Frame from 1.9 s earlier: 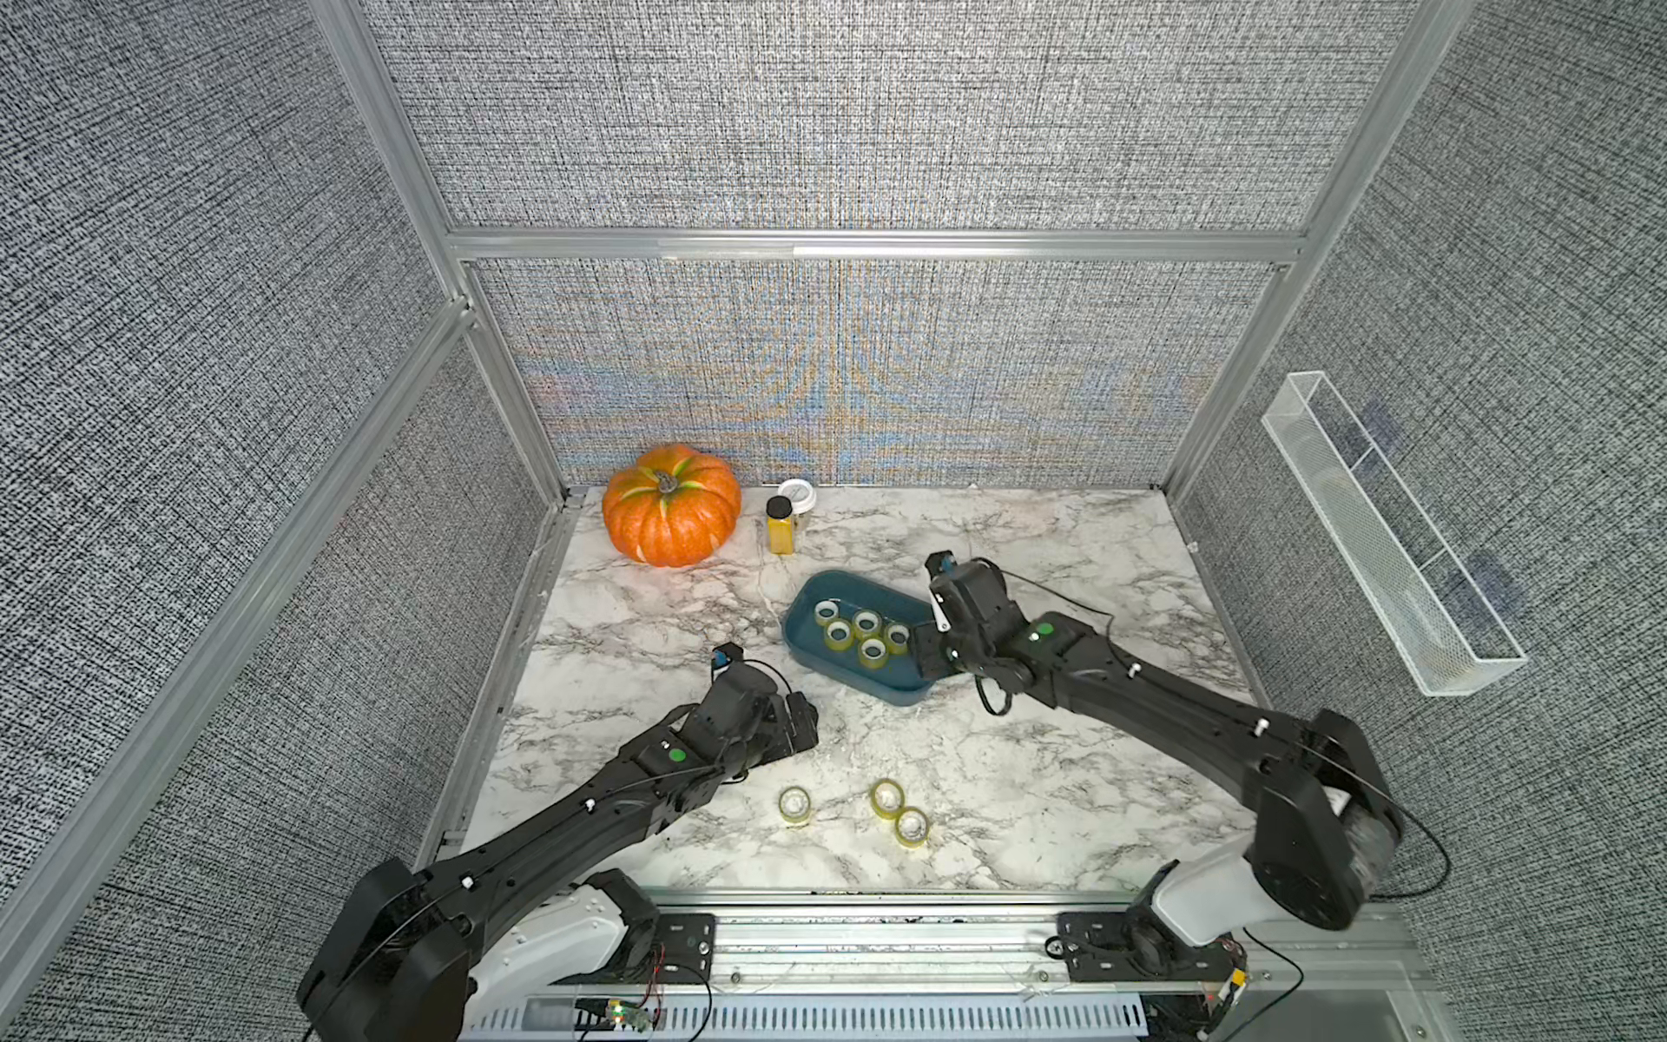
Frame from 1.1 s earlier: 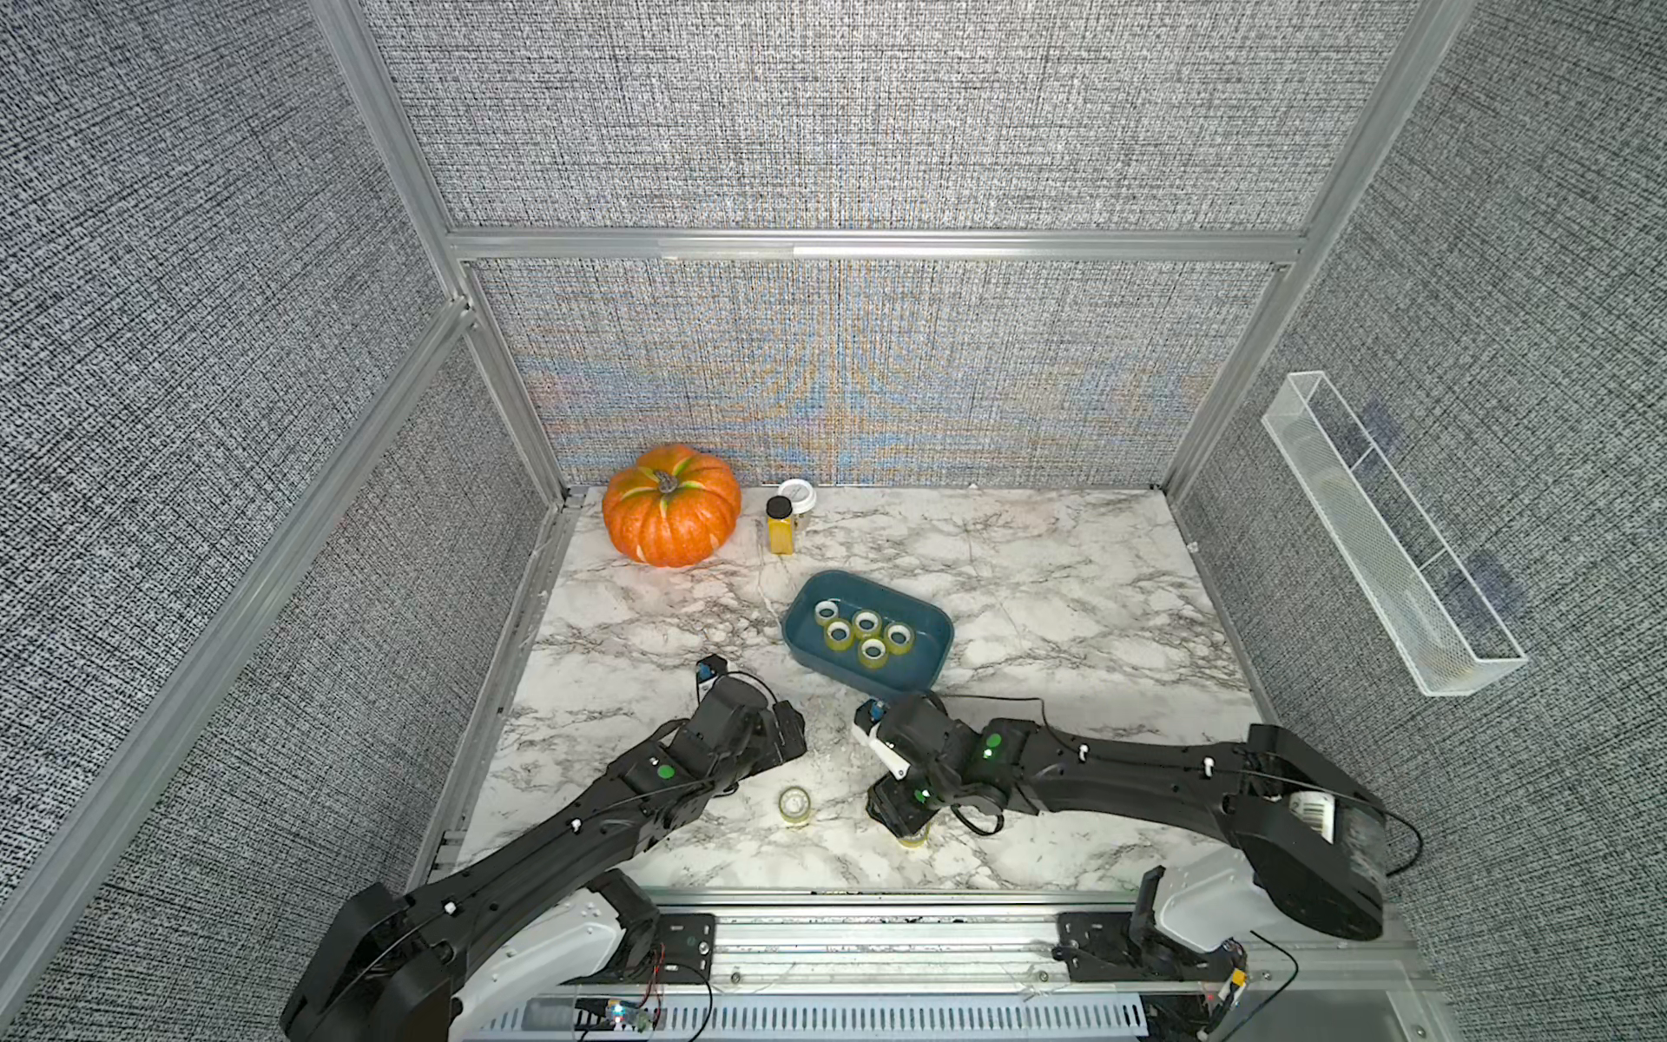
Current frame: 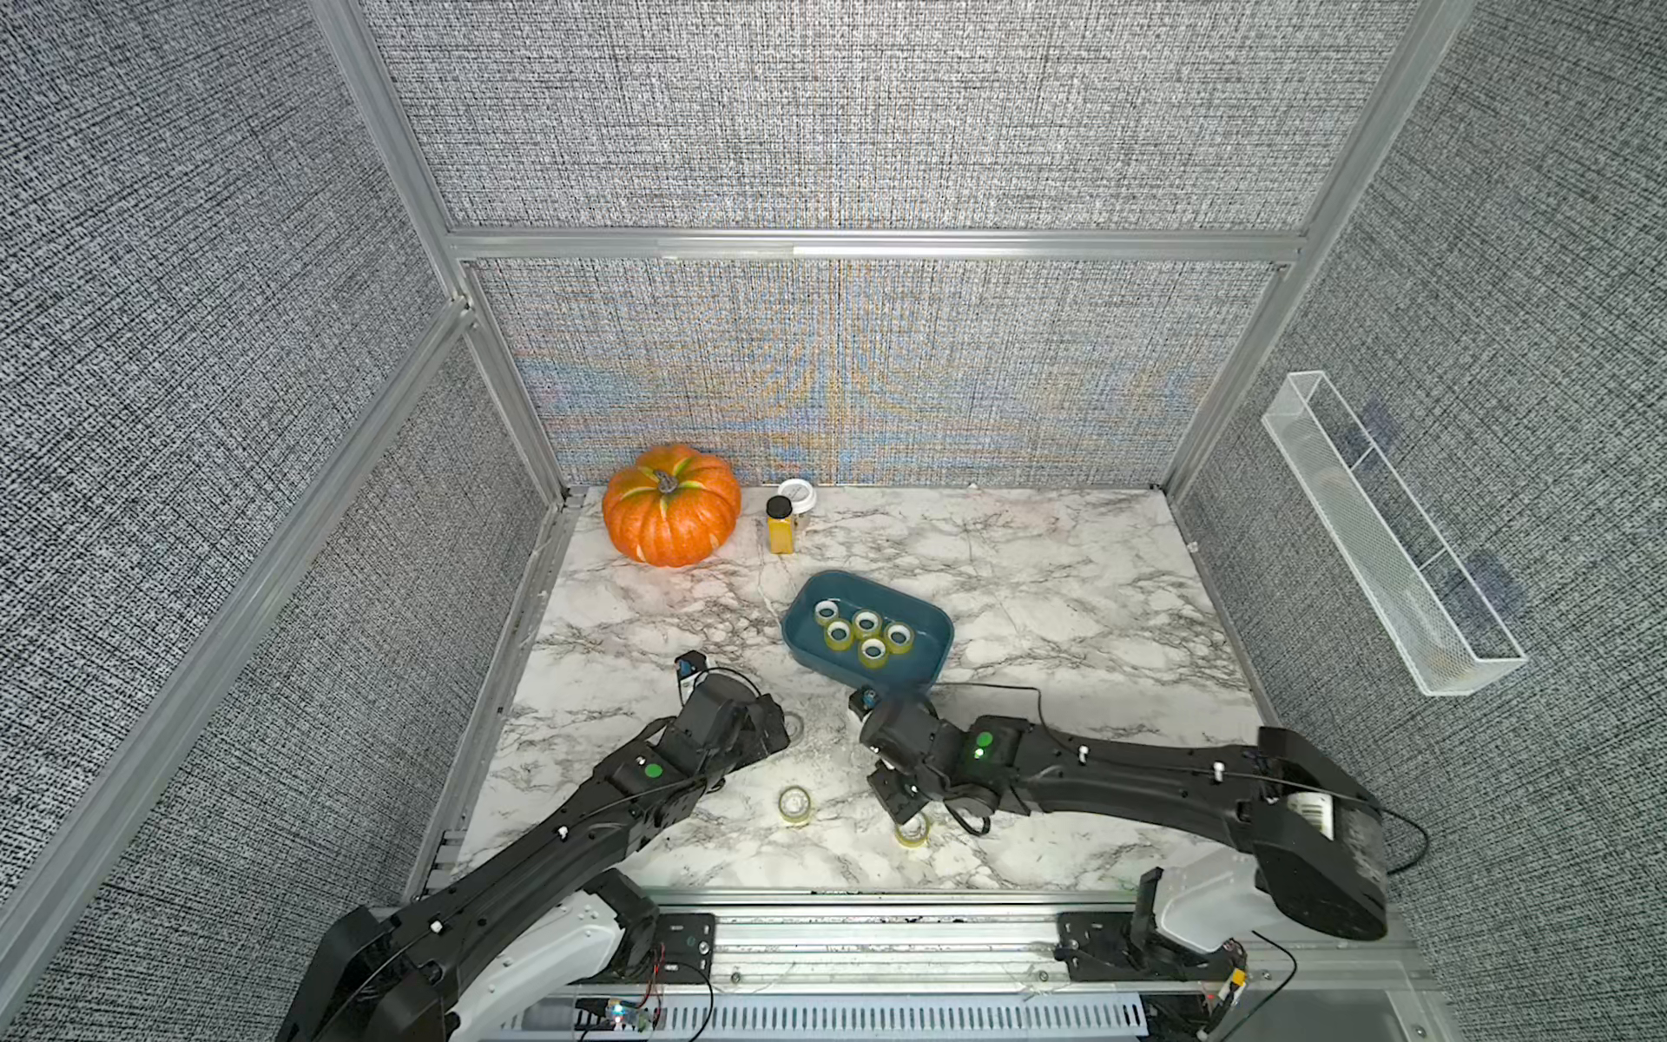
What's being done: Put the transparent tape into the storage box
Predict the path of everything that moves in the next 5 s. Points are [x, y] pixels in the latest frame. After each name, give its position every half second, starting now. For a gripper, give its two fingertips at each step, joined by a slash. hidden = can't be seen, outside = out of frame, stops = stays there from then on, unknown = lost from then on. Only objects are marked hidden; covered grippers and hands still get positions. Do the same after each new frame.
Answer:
robot's left gripper: [719, 737]/[780, 712] [759, 693]/[818, 671] [740, 713]/[799, 690] [738, 723]/[798, 700] [747, 755]/[805, 732] [737, 750]/[795, 724] [712, 746]/[769, 715] stops
robot's right gripper: [881, 776]/[886, 772] [885, 645]/[891, 641] [890, 661]/[896, 659] [885, 650]/[918, 637] [906, 676]/[941, 661] [868, 753]/[901, 737] [820, 744]/[856, 731] [795, 729]/[833, 718] [783, 721]/[820, 710] [825, 736]/[861, 725] [811, 730]/[845, 719]

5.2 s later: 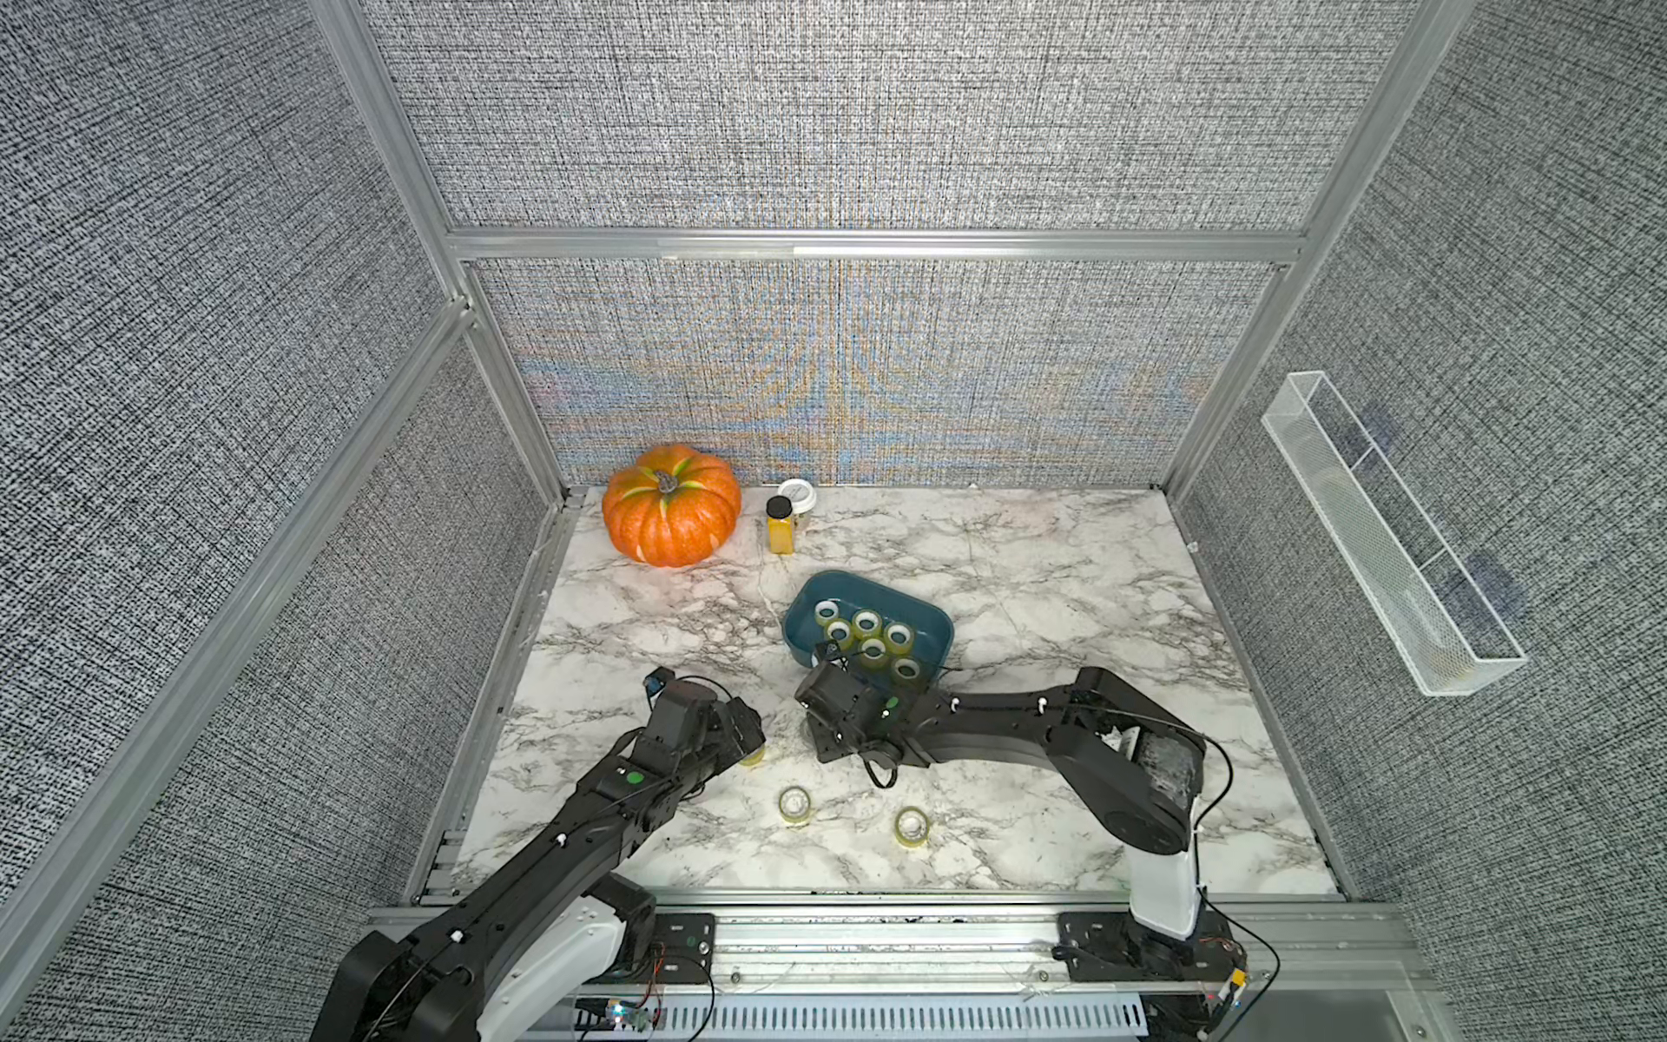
robot's left gripper: [703, 752]/[757, 717] [713, 763]/[769, 732] [713, 761]/[769, 734] [717, 766]/[772, 736] [712, 758]/[768, 728] [730, 746]/[784, 718] [759, 725]/[814, 702] [789, 717]/[847, 702] [763, 716]/[822, 697] [713, 719]/[770, 690] [719, 754]/[764, 729]
robot's right gripper: [817, 728]/[846, 718] [833, 703]/[838, 701] [861, 615]/[866, 614] [880, 624]/[884, 623] [855, 629]/[885, 622] [877, 675]/[911, 664] [857, 721]/[890, 711] [905, 708]/[939, 717] [891, 717]/[927, 721] [839, 716]/[877, 711] [831, 730]/[867, 723]

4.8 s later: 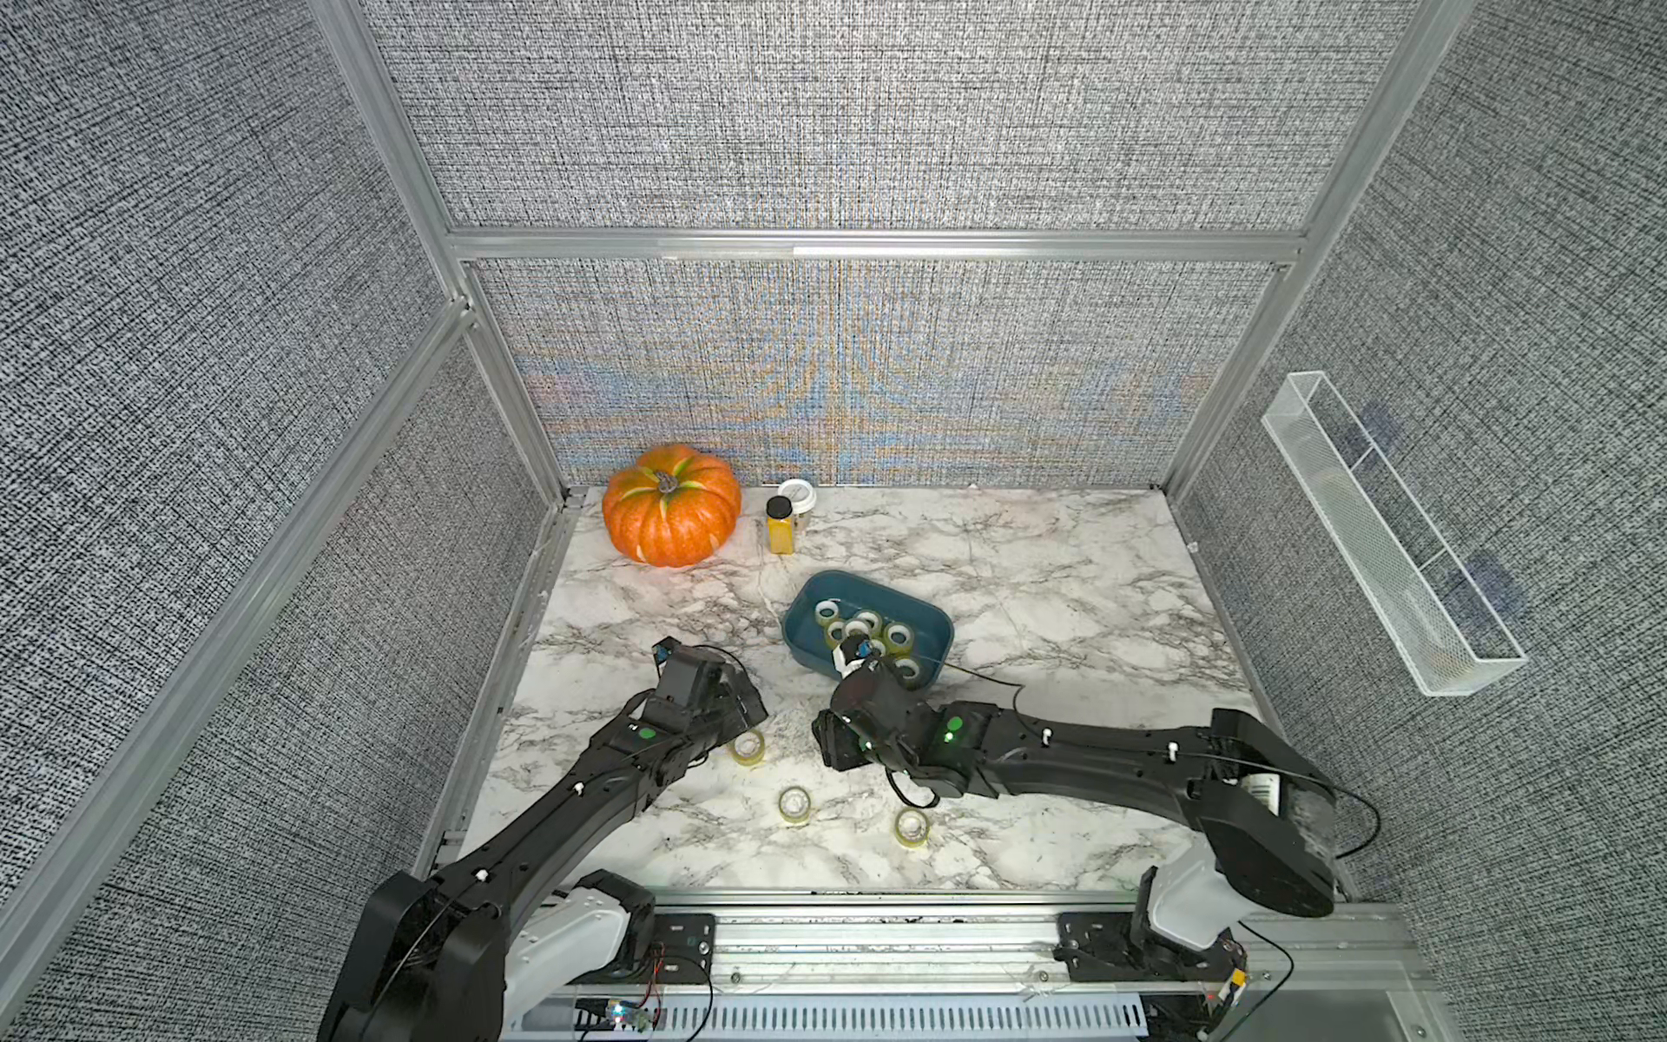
yellowish transparent tape roll: [747, 748] hidden [755, 748] [773, 742] [779, 740] [779, 740] [783, 737] hidden [857, 630] [887, 645] [906, 654]
robot's left gripper: [700, 727]/[757, 695] [728, 756]/[780, 729] [726, 750]/[776, 728] [761, 743]/[818, 726] [688, 713]/[750, 682] [653, 734]/[714, 699] [660, 735]/[720, 701] [661, 728]/[721, 694] [677, 726]/[735, 693] [687, 733]/[743, 700] [702, 732]/[755, 702]
robot's right gripper: [815, 725]/[852, 716] [855, 734]/[890, 727] [876, 748]/[911, 740] [880, 750]/[913, 741] [808, 764]/[840, 750] [776, 729]/[807, 716] [779, 728]/[806, 715] [816, 719]/[822, 716] [850, 630]/[857, 628] [906, 640]/[912, 638] [902, 630]/[939, 623]

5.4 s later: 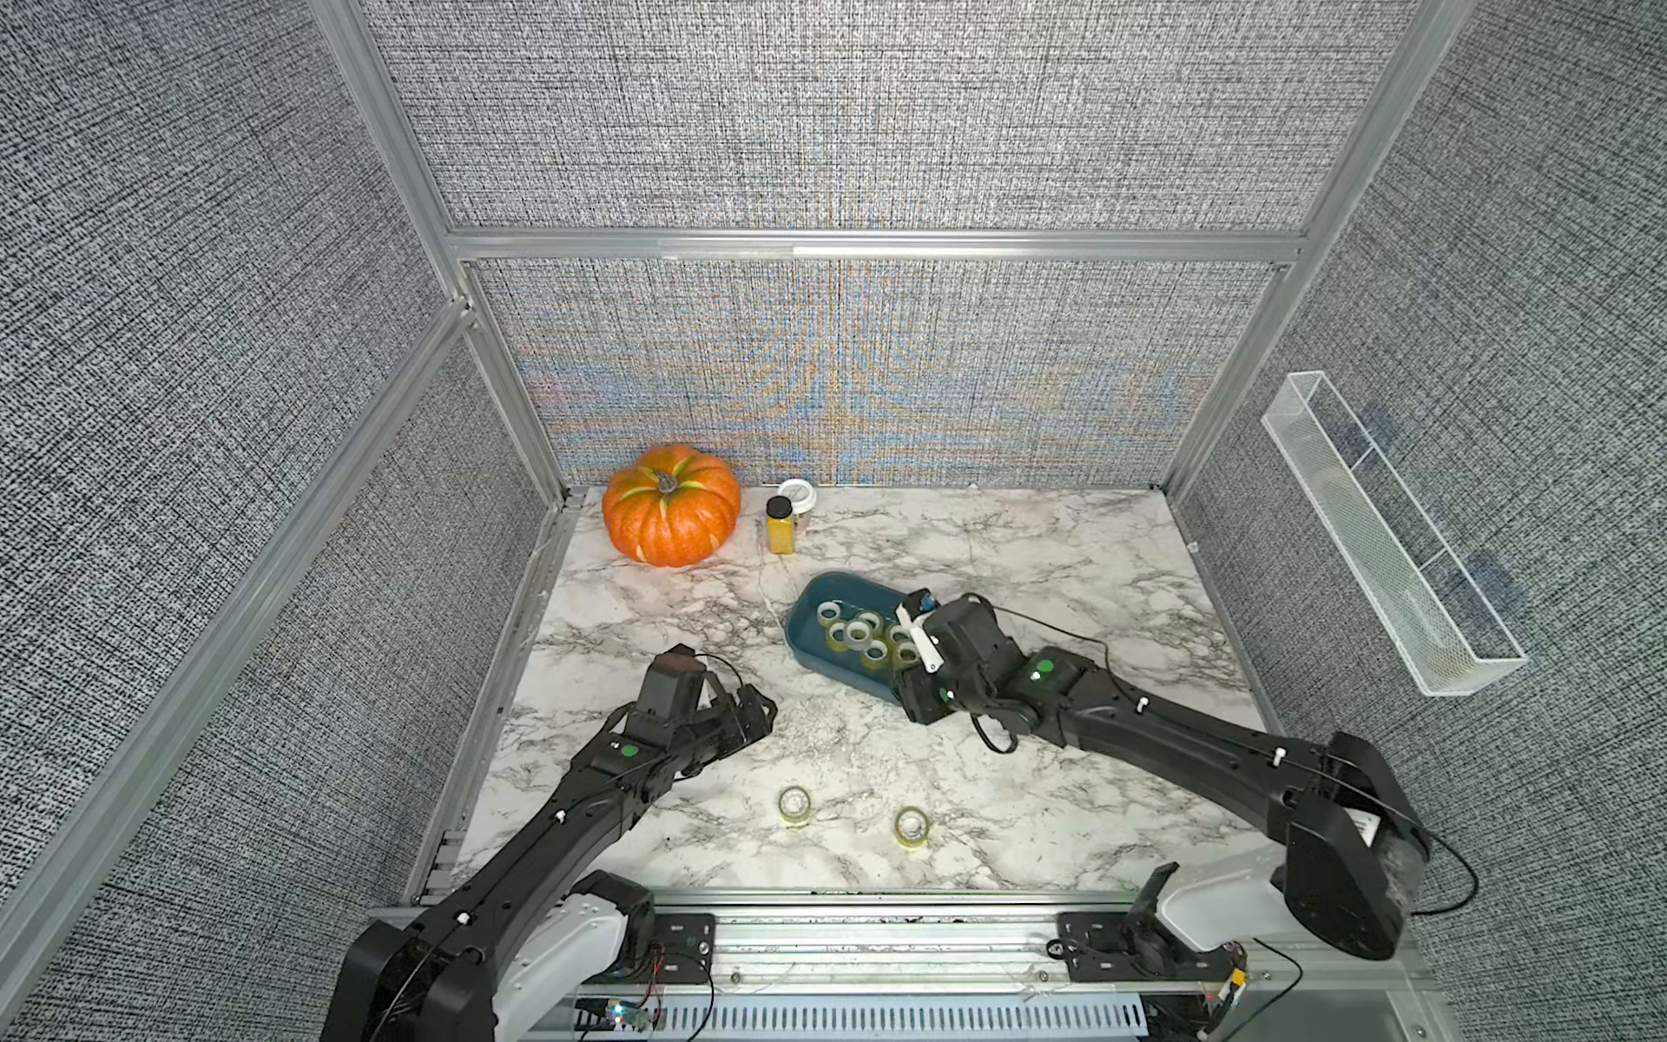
yellowish transparent tape roll: [912, 826] [912, 826] [905, 812] [894, 778] [868, 650] [839, 618] [828, 612] stops
robot's left gripper: [724, 736]/[775, 708] [747, 731]/[800, 707] [741, 724]/[794, 699] [716, 727]/[776, 702] [706, 736]/[768, 712] [702, 746]/[764, 722] [701, 747]/[763, 723] [688, 727]/[748, 698] stops
robot's right gripper: [890, 689]/[922, 674] [905, 821]/[931, 799] [912, 829]/[931, 812] [898, 765]/[903, 761] [872, 618]/[878, 616] [855, 589]/[861, 588] [827, 609]/[858, 602] [826, 644]/[859, 631] [781, 791]/[809, 770] [791, 794]/[820, 774] [795, 805]/[823, 784]

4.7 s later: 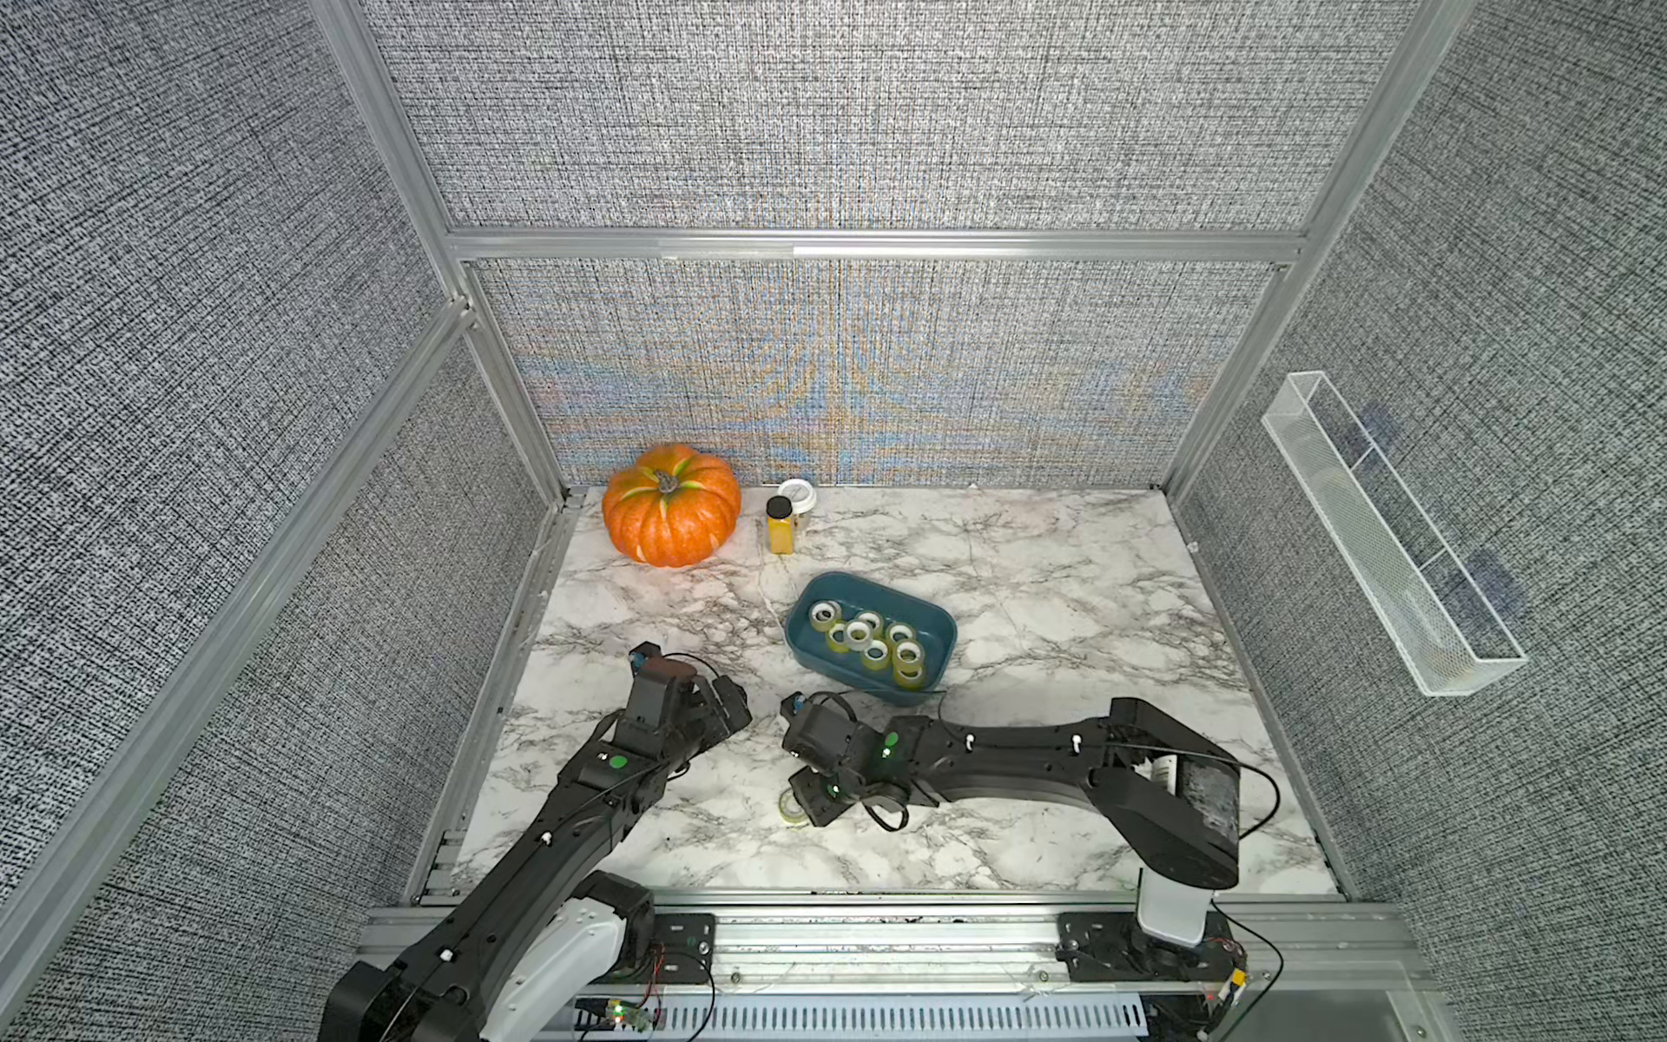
yellowish transparent tape roll: [794, 805] [794, 805] hidden [810, 800] hidden hidden hidden [883, 626] stops
robot's left gripper: [686, 726]/[742, 693] [690, 724]/[746, 692] [690, 723]/[746, 691] [691, 719]/[748, 689] [690, 719]/[746, 689] [685, 722]/[741, 691] [680, 720]/[737, 688] [689, 721]/[745, 690] [691, 719]/[748, 689] [662, 683]/[722, 652] [616, 661]/[687, 642]
robot's right gripper: [796, 797]/[825, 776] [793, 808]/[822, 787] [805, 797]/[826, 782] [827, 768]/[834, 763] [808, 791]/[826, 779] [814, 785]/[820, 780] [839, 684]/[844, 682] [897, 616]/[902, 615] [876, 624]/[908, 613] [912, 583]/[977, 568] [1011, 598]/[1085, 598]

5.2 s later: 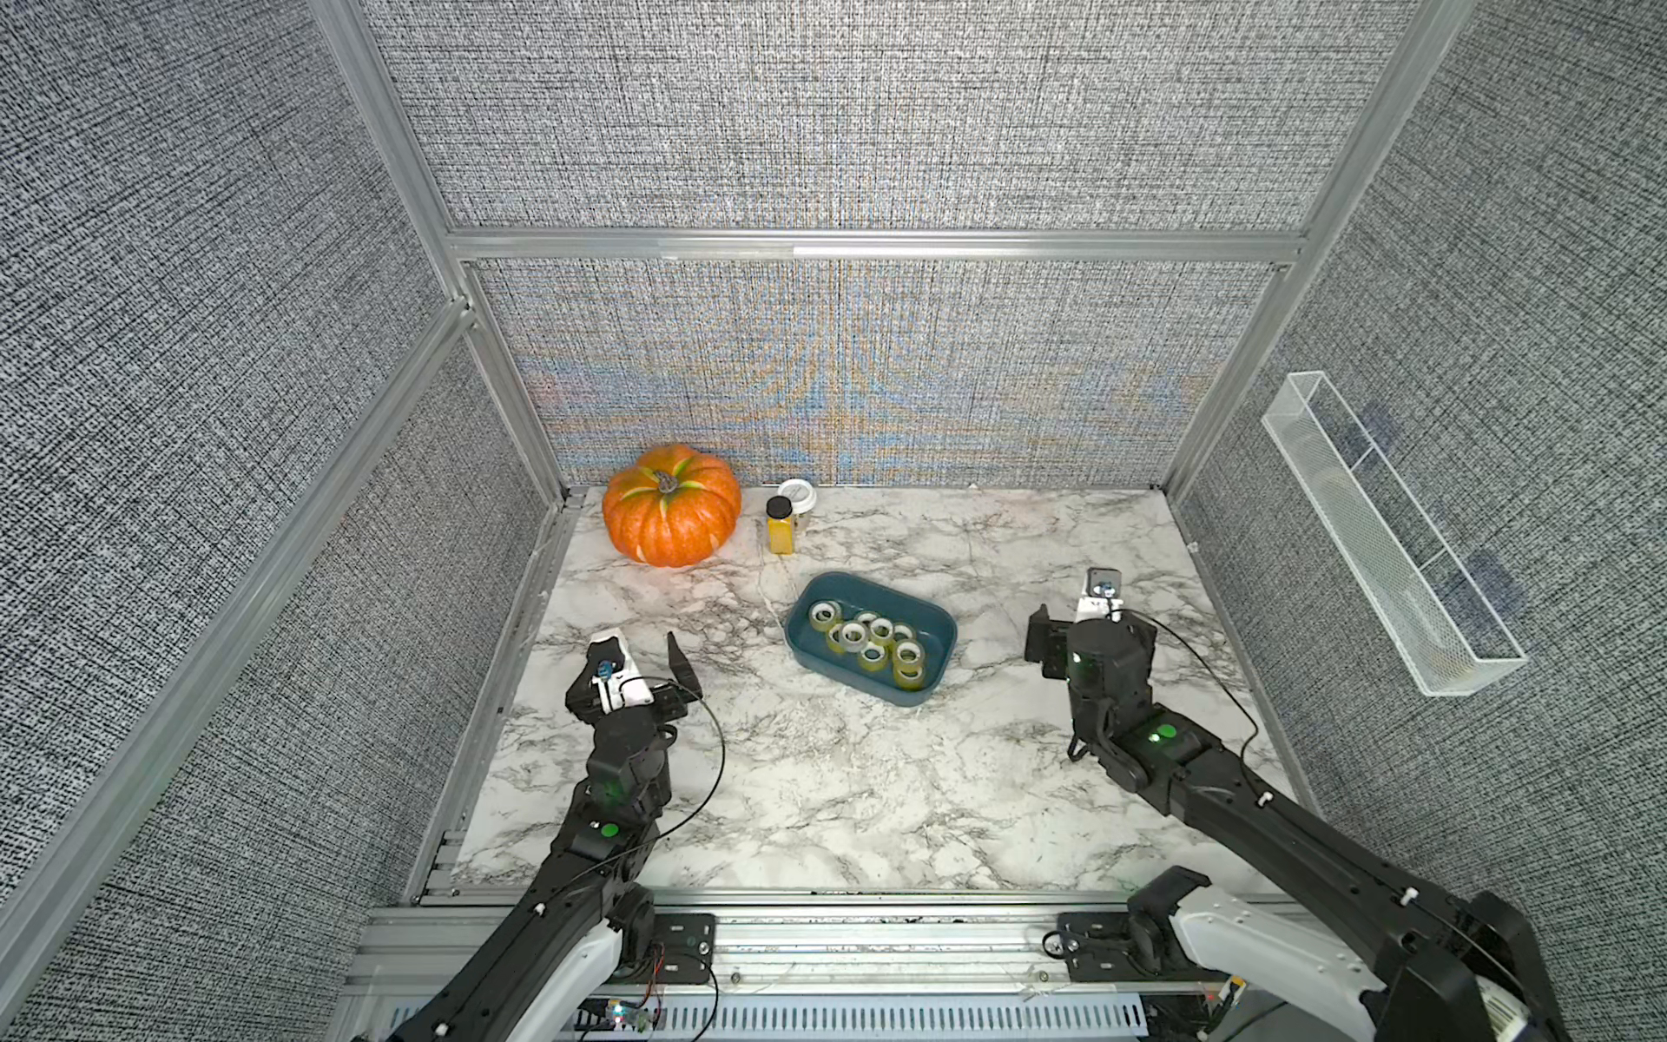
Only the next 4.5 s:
robot's left gripper: [595, 657]/[669, 636] [571, 663]/[643, 638] [583, 650]/[653, 631] [600, 623]/[667, 615] stops
robot's right gripper: [1043, 608]/[1120, 615] [1081, 630]/[1157, 642] [1079, 630]/[1156, 640] [1071, 627]/[1146, 632] [1074, 626]/[1146, 631] [1062, 628]/[1127, 629] stops

